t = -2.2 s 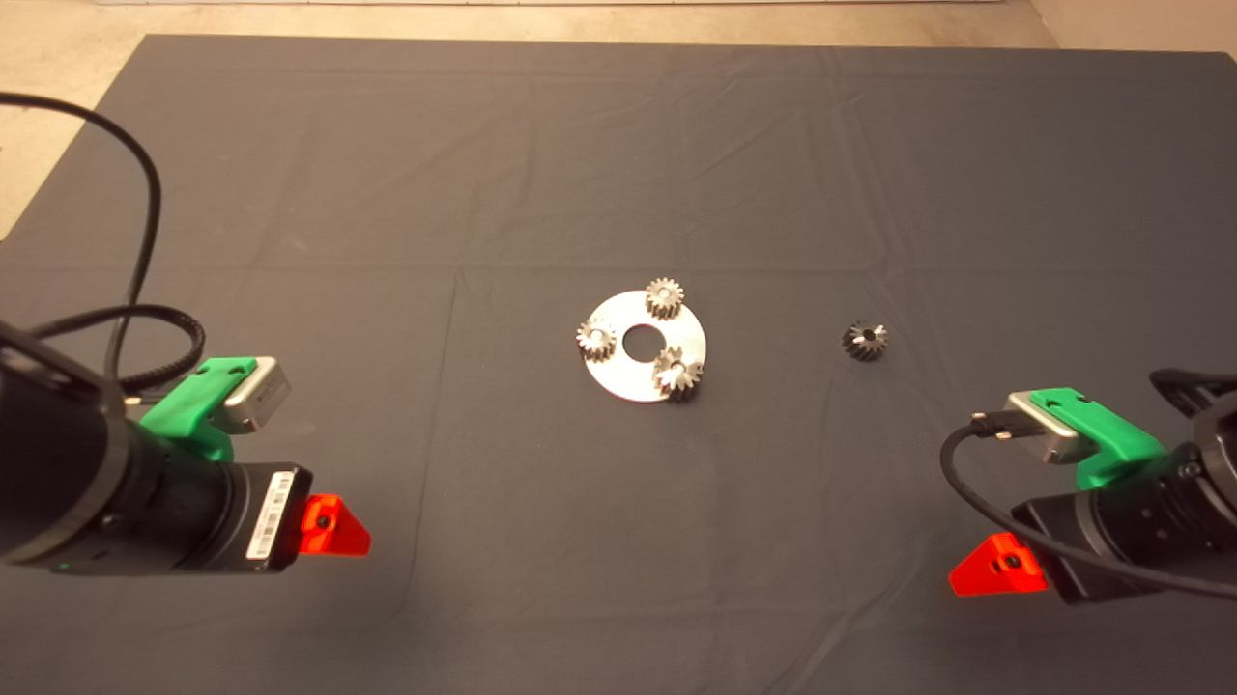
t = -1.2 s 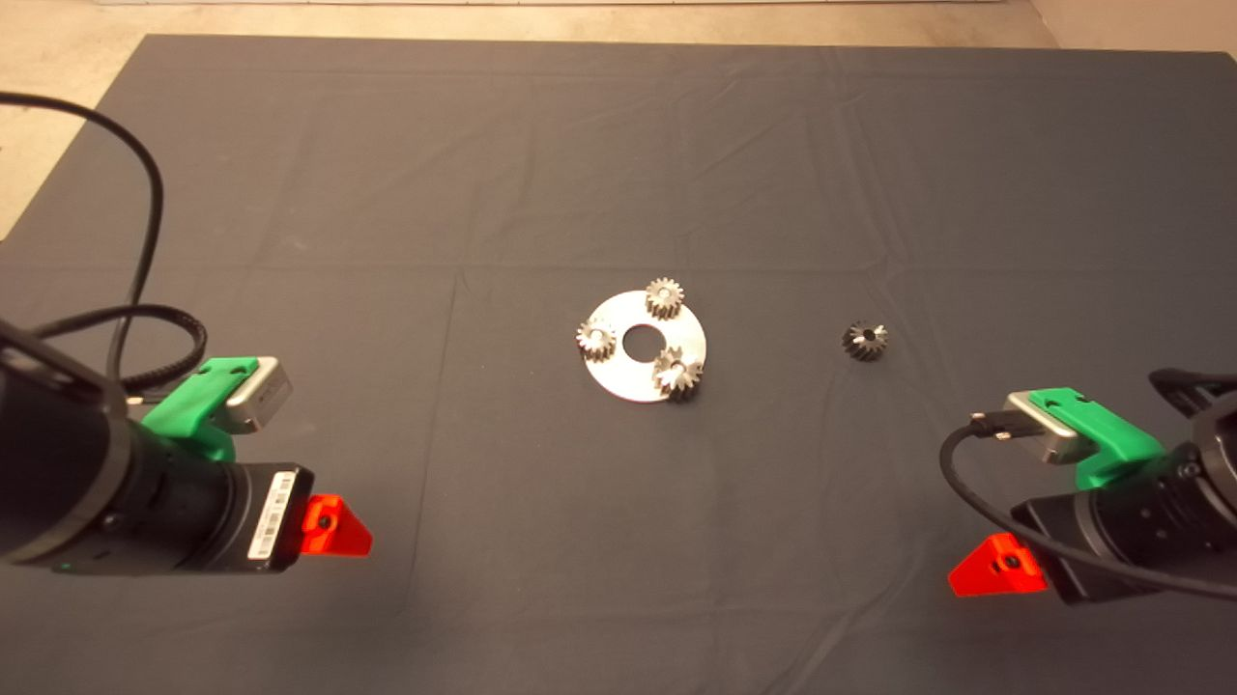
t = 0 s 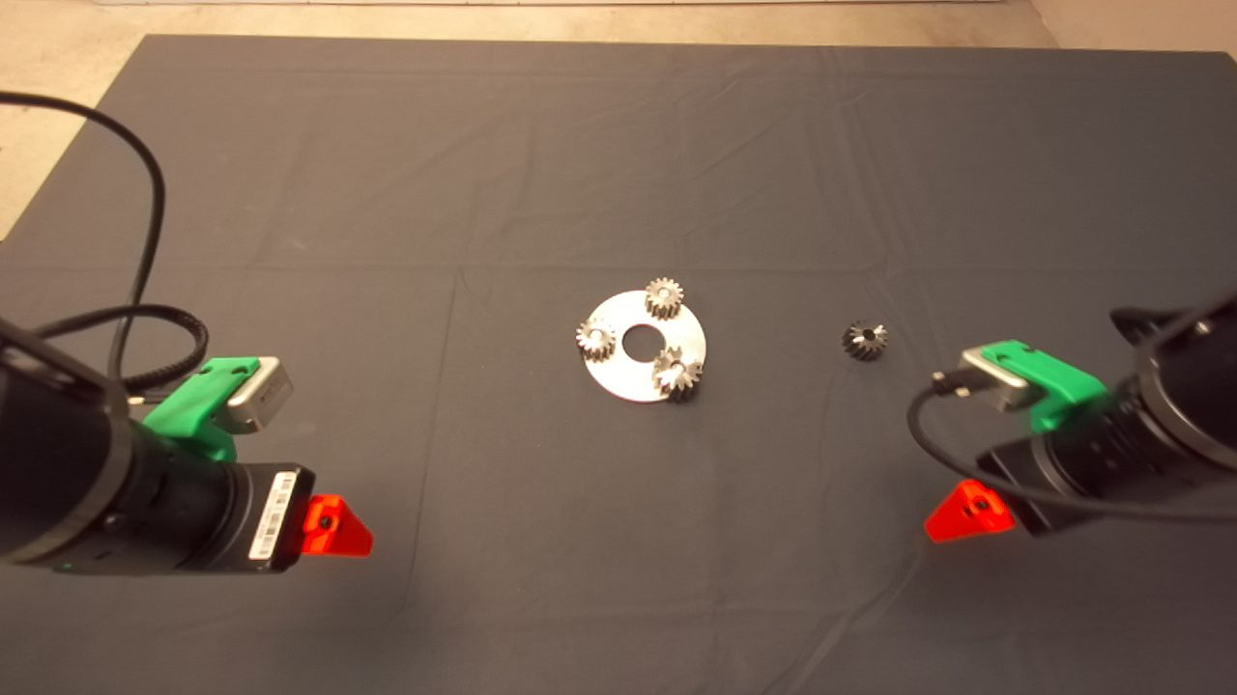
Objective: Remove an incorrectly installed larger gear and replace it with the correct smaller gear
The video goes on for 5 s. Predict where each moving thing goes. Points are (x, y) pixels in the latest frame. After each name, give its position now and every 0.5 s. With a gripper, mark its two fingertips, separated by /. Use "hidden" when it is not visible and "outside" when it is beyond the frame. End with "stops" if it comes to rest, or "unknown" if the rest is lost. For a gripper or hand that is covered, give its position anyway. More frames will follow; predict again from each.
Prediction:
robot's right gripper: (948, 544)/(1051, 512) (819, 419)/(905, 386) (727, 389)/(800, 348) (667, 392)/(732, 347) (659, 401)/(719, 353) (656, 392)/(714, 342) (650, 395)/(707, 344) (650, 396)/(706, 344) (650, 395)/(703, 346) (652, 402)/(699, 358) (655, 399)/(697, 360)

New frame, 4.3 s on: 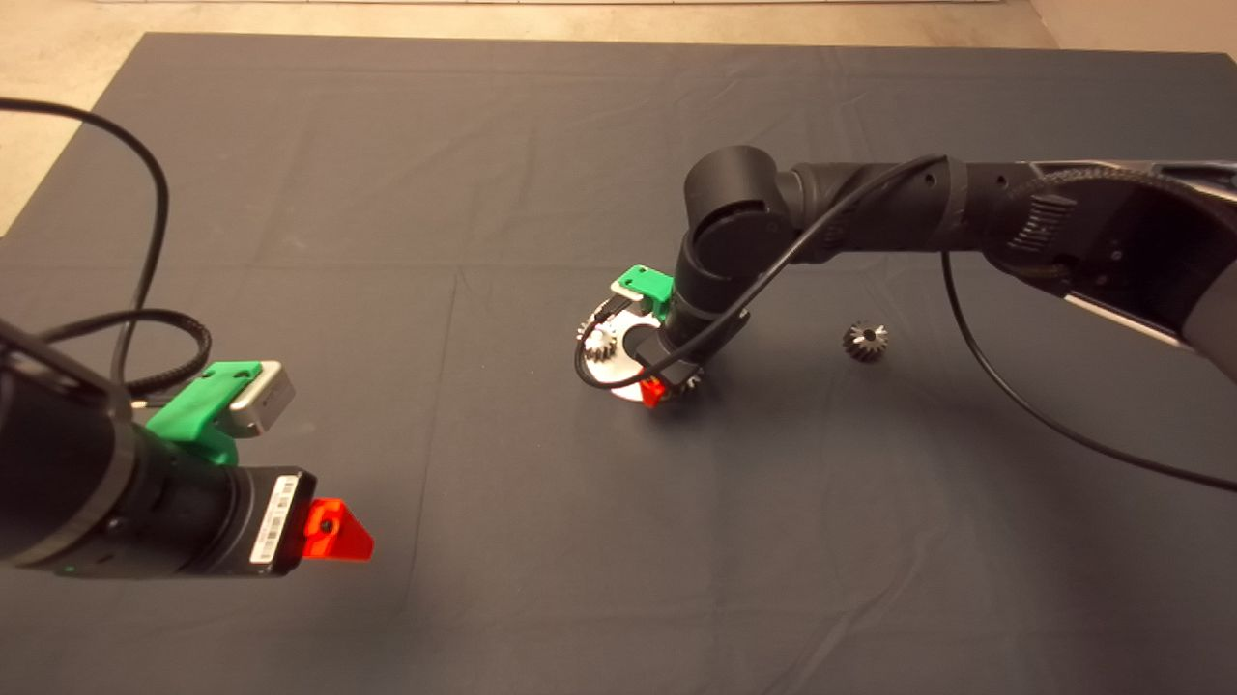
robot's right gripper: (652, 400)/(700, 355) (655, 399)/(697, 360) (657, 397)/(695, 361) (660, 395)/(693, 364) (663, 392)/(691, 365) (663, 392)/(691, 366) (664, 392)/(691, 366) (664, 393)/(691, 367) (664, 384)/(691, 356) (663, 357)/(692, 329) (728, 336)/(760, 310)

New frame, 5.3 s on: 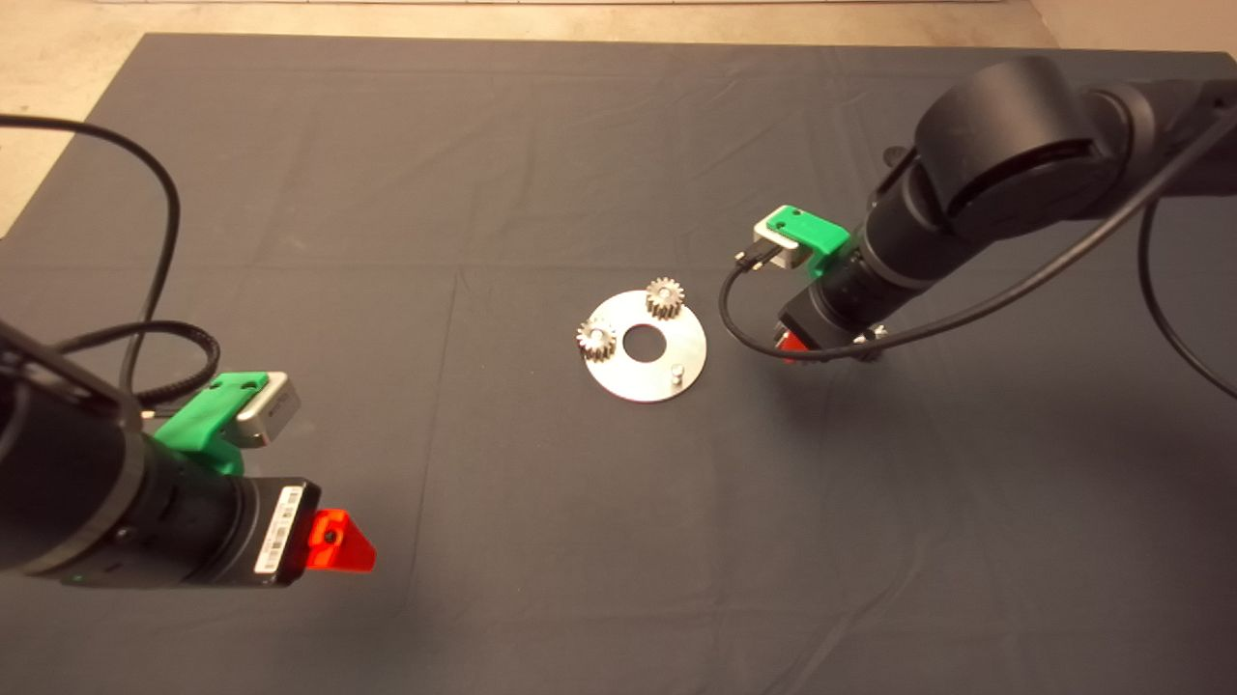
robot's left gripper: (222, 571)/(358, 562) (223, 576)/(359, 568) (223, 578)/(359, 570) (223, 579)/(359, 570) (224, 589)/(360, 581) (226, 589)/(361, 581) (227, 590)/(362, 582) (226, 590)/(362, 582) (226, 590)/(362, 582) (235, 589)/(369, 583) (244, 588)/(377, 585)
robot's right gripper: (787, 353)/(820, 327) (836, 386)/(869, 362) (853, 442)/(885, 420) (852, 470)/(883, 447) (851, 476)/(882, 454) (846, 477)/(876, 454) (843, 471)/(874, 448) (840, 472)/(876, 445) (849, 453)/(892, 423) (887, 426)/(942, 392) (909, 426)/(973, 388)

